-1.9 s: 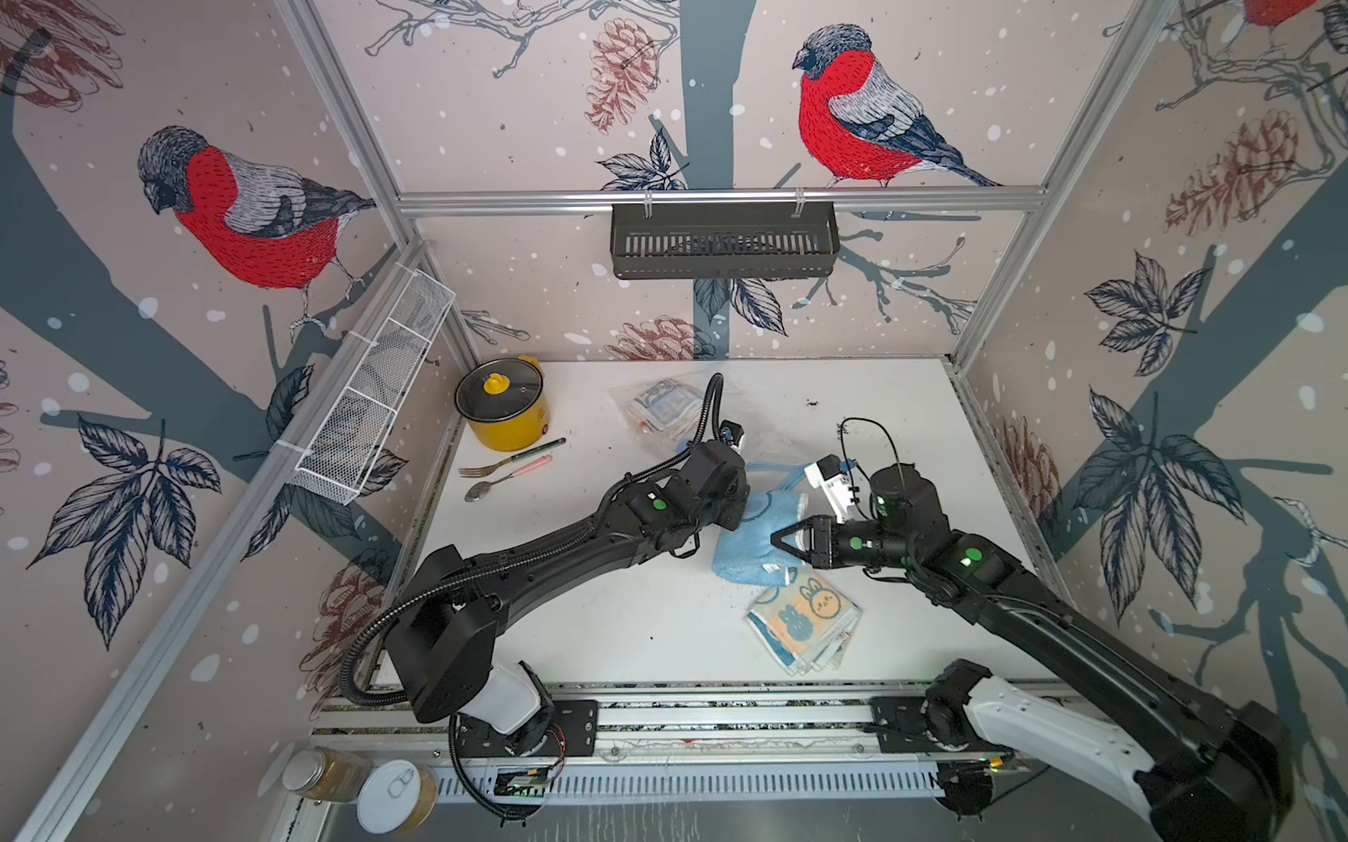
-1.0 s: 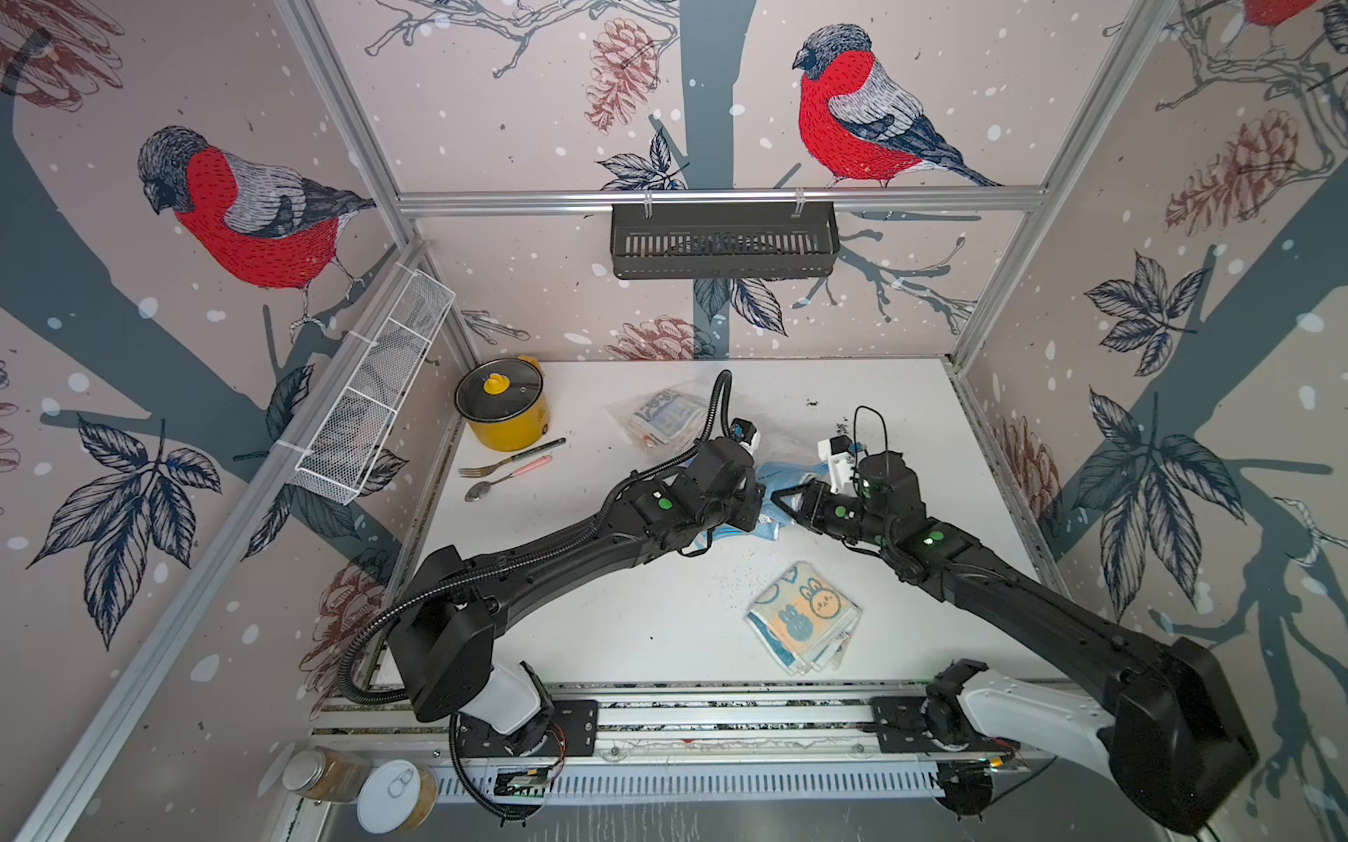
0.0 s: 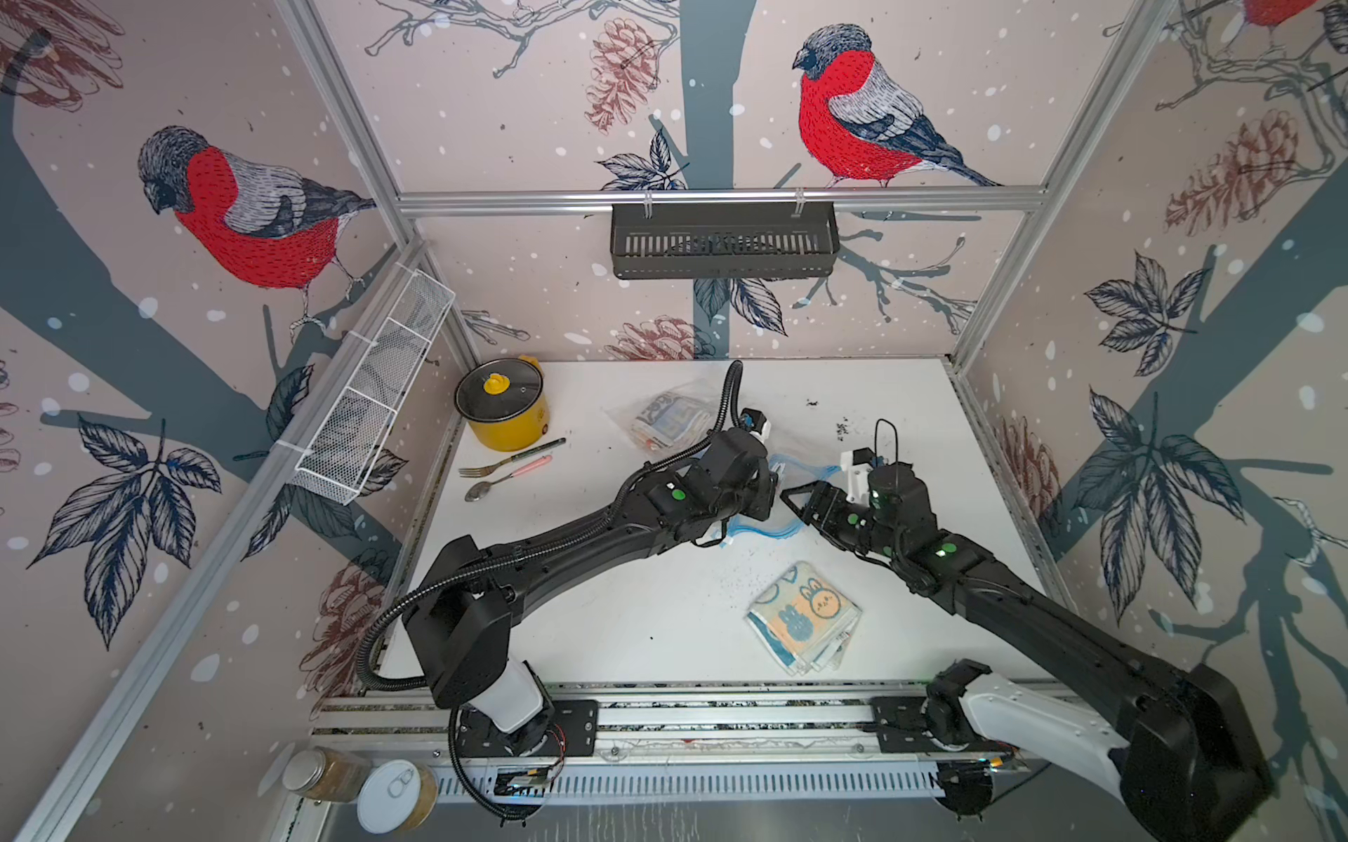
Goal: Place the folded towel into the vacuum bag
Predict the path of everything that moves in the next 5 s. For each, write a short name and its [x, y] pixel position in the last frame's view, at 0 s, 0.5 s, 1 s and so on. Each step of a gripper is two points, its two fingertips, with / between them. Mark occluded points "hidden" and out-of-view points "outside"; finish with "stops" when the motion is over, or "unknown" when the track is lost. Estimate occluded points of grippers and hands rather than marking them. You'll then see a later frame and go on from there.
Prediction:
clear vacuum bag with blue zip: [720, 455] [725, 452] [730, 437] [741, 429] [730, 448] [709, 461] [695, 462] stops
folded blue towel: [716, 465] [714, 460] [713, 446] [722, 439] [716, 460] [704, 466] [677, 458] [667, 460] stops
folded cream cartoon-print towel: [802, 617] [802, 617] [802, 617] [802, 617] [802, 617] [802, 617] [802, 617] [802, 618] [808, 607] [819, 580] [821, 573]
folded white and blue patterned towel: [668, 417] [670, 419] [675, 418] [684, 430] [670, 442] [651, 438] [632, 424] stops
robot's left gripper: [766, 478]/[766, 478] [767, 467]/[768, 468] [758, 440]/[759, 440] [760, 393]/[761, 393] [782, 447]/[783, 447] [785, 504]/[786, 504] [741, 506]/[741, 507] stops
robot's right gripper: [783, 494]/[804, 511] [791, 515]/[807, 525] [774, 457]/[775, 458] [773, 433]/[774, 434] [787, 471]/[789, 471] [799, 477]/[823, 490] [813, 532]/[858, 545] [780, 624]/[831, 620] [789, 605]/[838, 617] [819, 548]/[865, 574] [822, 586]/[865, 618]

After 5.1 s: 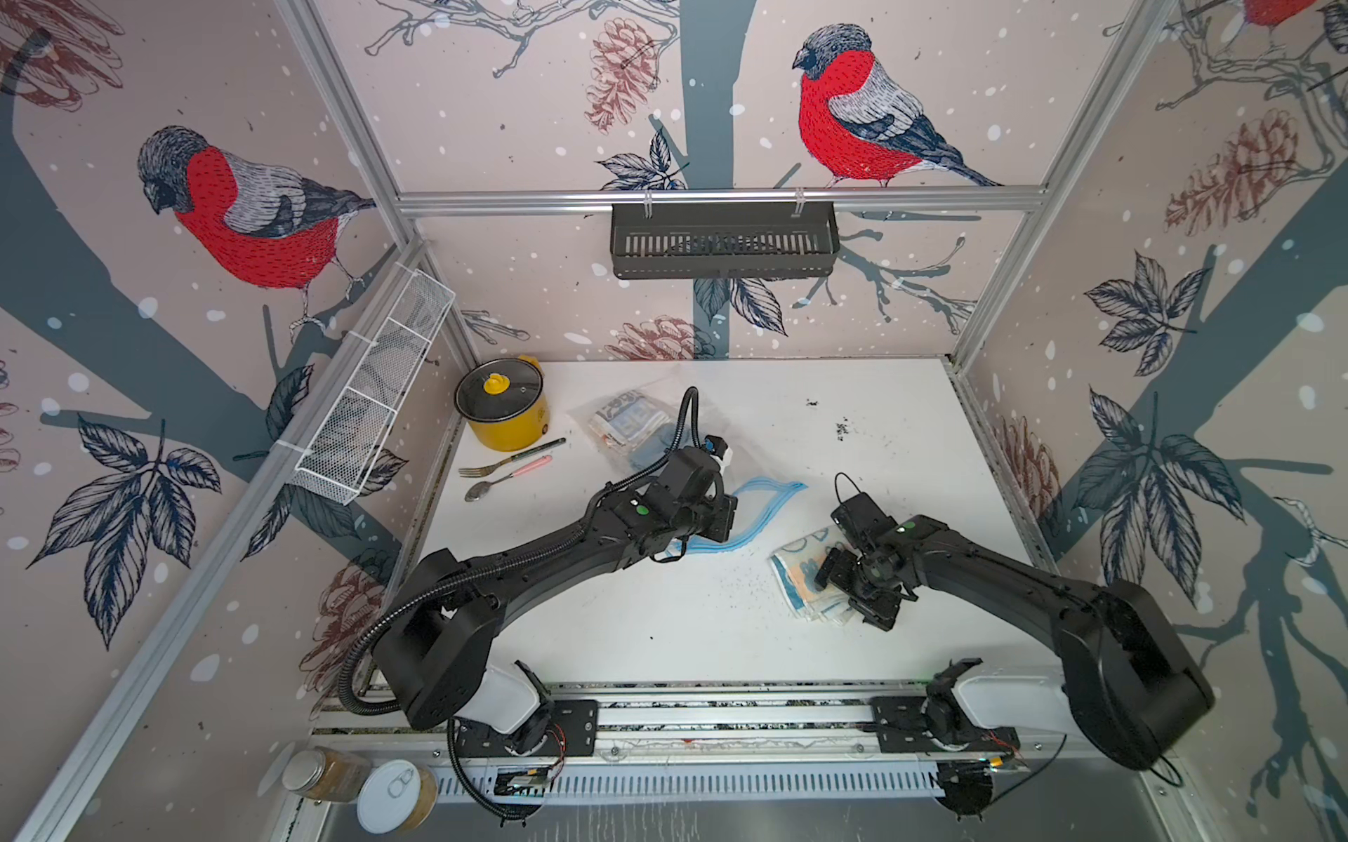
folded cream cartoon-print towel: [821, 573] [815, 569] [805, 564] [826, 525] [805, 521] [775, 531] [765, 520] [768, 506] [754, 498] stops
robot's left gripper: [730, 507]/[731, 508] [730, 508]/[731, 509] [728, 506]/[729, 506] [731, 494]/[732, 494] [732, 489]/[733, 489] [737, 488]/[737, 488] [744, 494]/[744, 494] [749, 499]/[750, 499] stops
robot's right gripper: [820, 589]/[863, 618] [830, 601]/[854, 616] [819, 590]/[822, 592] [832, 542]/[835, 544] [823, 532]/[825, 533] [784, 549]/[786, 550] [775, 533]/[777, 534] [778, 518]/[780, 519] [756, 512]/[758, 513] [753, 496]/[754, 498] [756, 487]/[778, 503]

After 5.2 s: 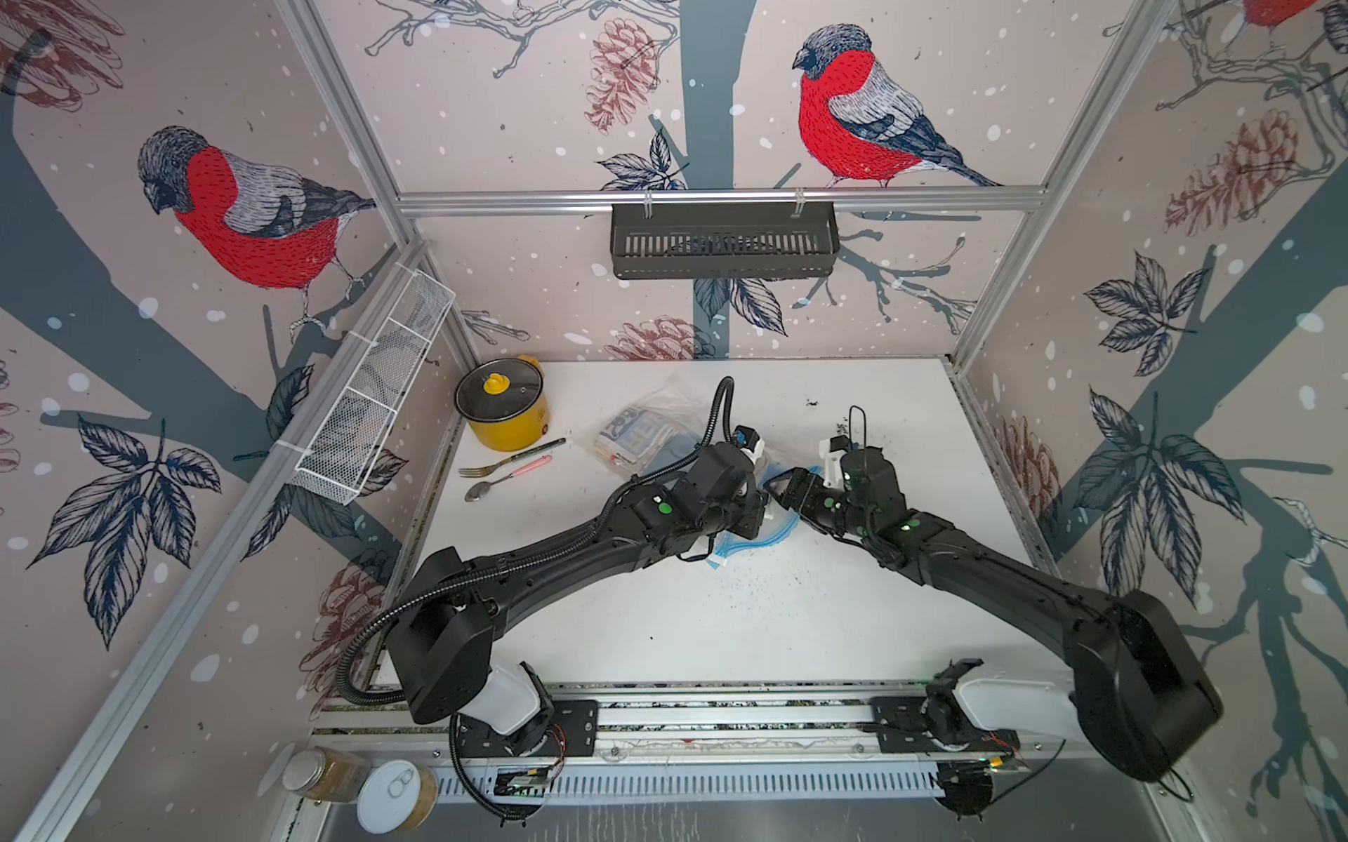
robot's left gripper: [759, 499]/[760, 499] [762, 495]/[763, 495] [763, 494]/[764, 494] [753, 482]/[754, 482] [765, 511]/[766, 511] [713, 505]/[761, 527] [662, 555]/[708, 556] [671, 574]/[712, 567] [669, 562]/[702, 550] [691, 568]/[710, 557] [702, 572]/[716, 562]
robot's right gripper: [765, 482]/[788, 499] [802, 512]/[822, 526] [790, 489]/[791, 489] [784, 464]/[784, 464] [802, 490]/[811, 494] [846, 485]/[873, 505] [774, 490]/[794, 495] [766, 525]/[786, 530] [817, 498]/[845, 515] [803, 525]/[824, 541] [783, 540]/[794, 549]

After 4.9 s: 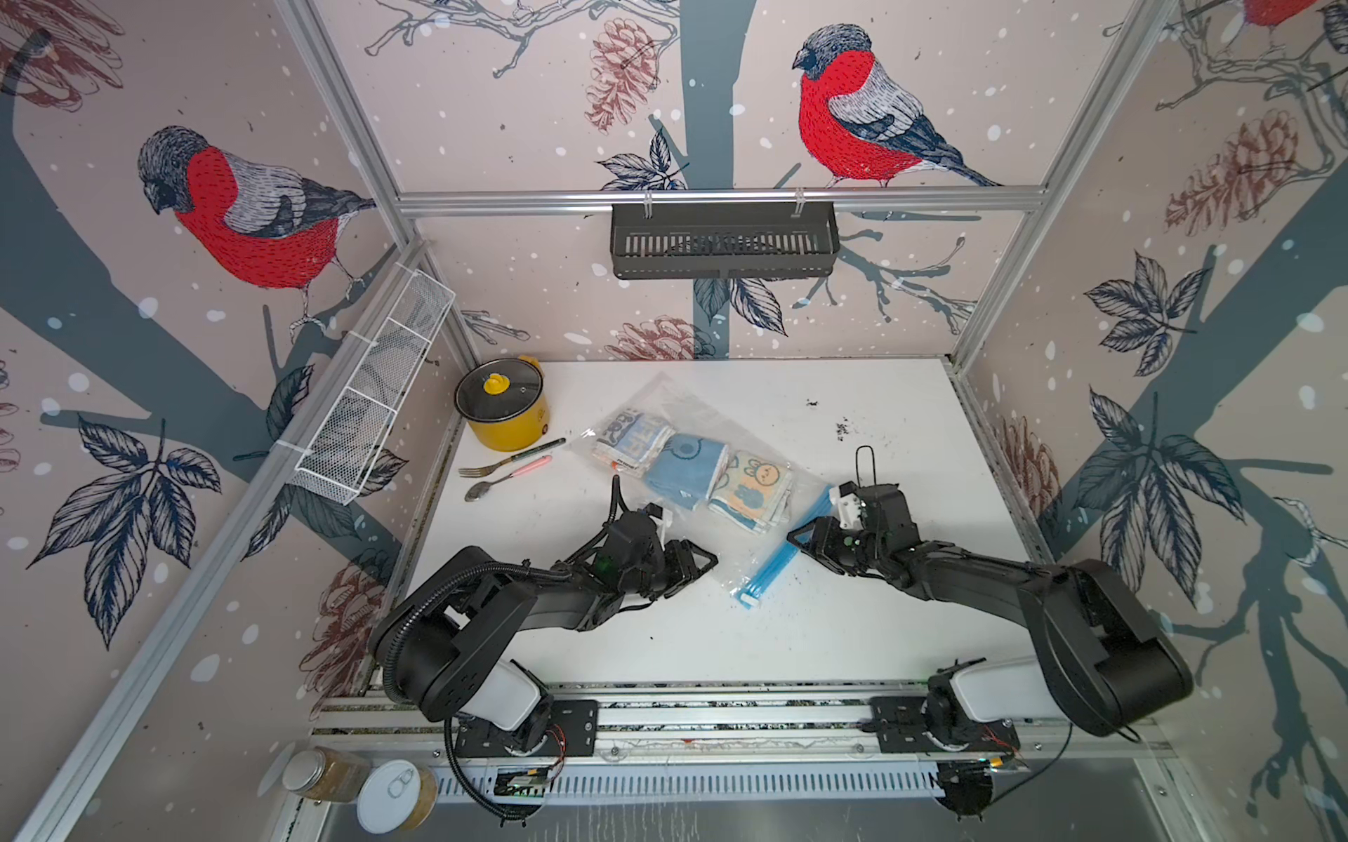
robot's left gripper: [701, 572]/[716, 561] [705, 578]/[718, 569] [710, 599]/[724, 592] [707, 597]/[721, 589] [709, 595]/[723, 587] [709, 596]/[723, 587] [711, 594]/[725, 587] [715, 589]/[727, 581] stops
robot's right gripper: [788, 537]/[801, 547] [764, 563]/[781, 574] [757, 597]/[768, 604] [747, 604]/[758, 611] [742, 600]/[749, 605] [740, 595]/[745, 600] stops

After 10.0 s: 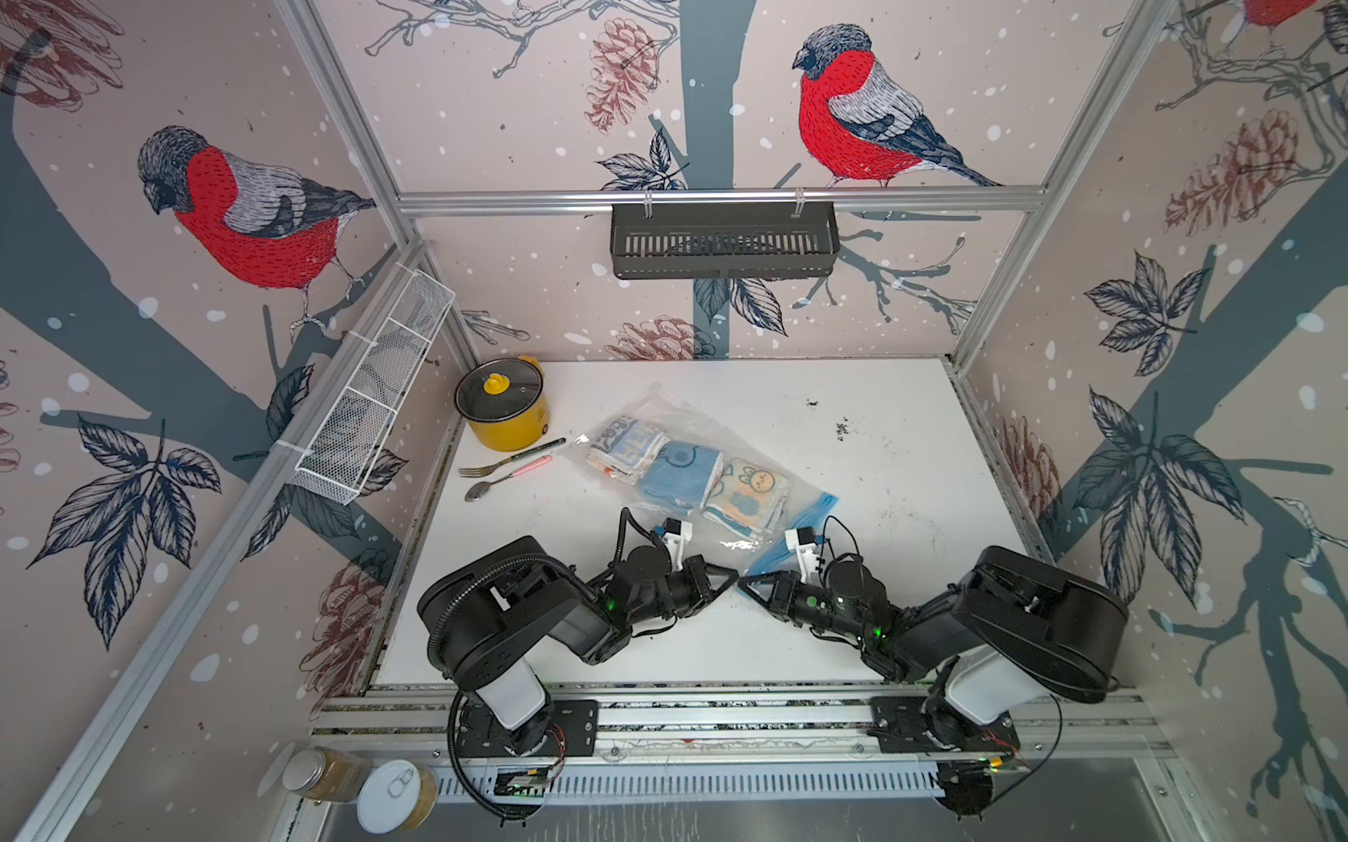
clear vacuum bag with blue zip: [706, 486] [703, 487] [701, 488] [699, 489] [696, 493] [689, 493] [680, 486] stops
robot's left gripper: [736, 575]/[736, 575] [736, 575]/[737, 575] [738, 576]/[738, 576] [737, 579]/[737, 579] [731, 583]/[731, 583] [716, 600]/[728, 593] [720, 603]/[728, 597] [719, 593]/[723, 590] [715, 588]/[716, 588] [716, 586]/[716, 586] [718, 577]/[718, 576]
robot's right gripper: [742, 582]/[743, 583] [745, 577]/[746, 579] [748, 574]/[749, 576] [750, 562]/[759, 572] [753, 563]/[754, 564] [746, 571]/[746, 572] [732, 563]/[733, 563] [730, 562]/[730, 562] [731, 561]/[731, 562] [730, 559]/[732, 562] [717, 567]/[725, 580]

